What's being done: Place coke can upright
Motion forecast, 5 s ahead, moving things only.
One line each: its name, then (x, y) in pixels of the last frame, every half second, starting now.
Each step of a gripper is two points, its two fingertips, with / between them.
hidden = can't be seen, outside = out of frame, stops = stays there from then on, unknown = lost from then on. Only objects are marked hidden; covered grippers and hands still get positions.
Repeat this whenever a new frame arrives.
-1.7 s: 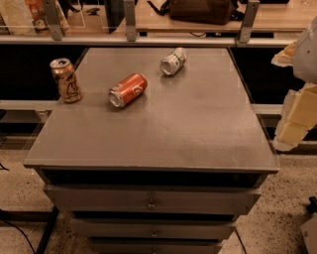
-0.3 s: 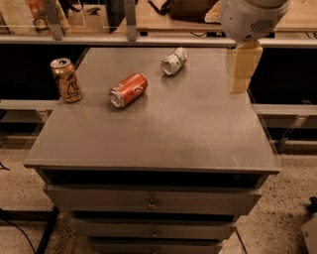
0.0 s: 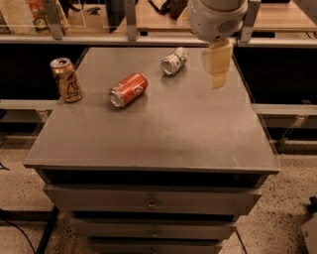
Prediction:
robot gripper: (216, 91)/(179, 25) (194, 87)/(154, 34) (177, 91)/(134, 46) (167, 97)/(121, 57) (161, 100)/(114, 63) (158, 95)/(111, 63) (157, 90)/(109, 64) (157, 87)/(108, 66) (158, 88)/(108, 68) (159, 90)/(108, 70) (159, 90)/(108, 71)

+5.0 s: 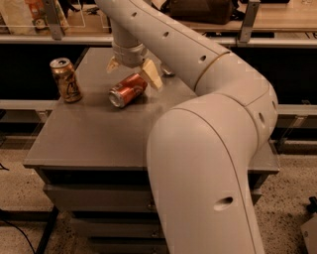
red coke can: (128, 90) (128, 90) (128, 90) (127, 90) (126, 90) (129, 90) (132, 90) (136, 91) (143, 94) (150, 98) (154, 98)
robot gripper: (159, 90)/(108, 71) (150, 93)/(117, 78) (147, 95)/(121, 81) (147, 94)/(121, 81) (145, 93)/(121, 81) (146, 93)/(123, 81) (148, 92)/(125, 82) (151, 91)/(128, 83) (158, 92)/(133, 86) (164, 92)/(138, 88) (168, 90)/(141, 88)

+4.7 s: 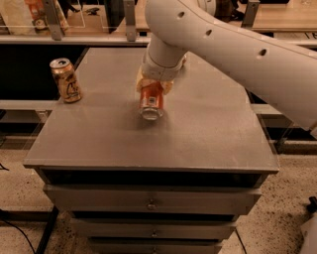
red coke can: (152, 99) (155, 97) (157, 95) (160, 92) (164, 88) (168, 83) (172, 83) (175, 84) (180, 81) stops
robot gripper: (166, 92)/(139, 89) (169, 89)/(141, 88) (172, 86)/(143, 86) (174, 82)/(145, 84) (175, 76)/(148, 78) (177, 70)/(150, 73) (176, 67)/(153, 72) (173, 65)/(158, 71) (175, 61)/(164, 67) stops

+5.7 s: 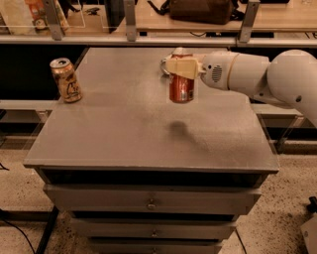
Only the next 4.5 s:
red coke can: (182, 78) (182, 78) (185, 76) (189, 74) (195, 75) (201, 78) (207, 80) (213, 83) (219, 86) (223, 89)
robot gripper: (176, 57)/(167, 65) (177, 57)/(167, 66) (181, 54)/(170, 65) (186, 52)/(174, 66) (194, 53)/(181, 68) (201, 55)/(189, 71) (208, 58)/(196, 75) (214, 60)/(202, 77) (220, 63)/(207, 81) (224, 66)/(212, 85)

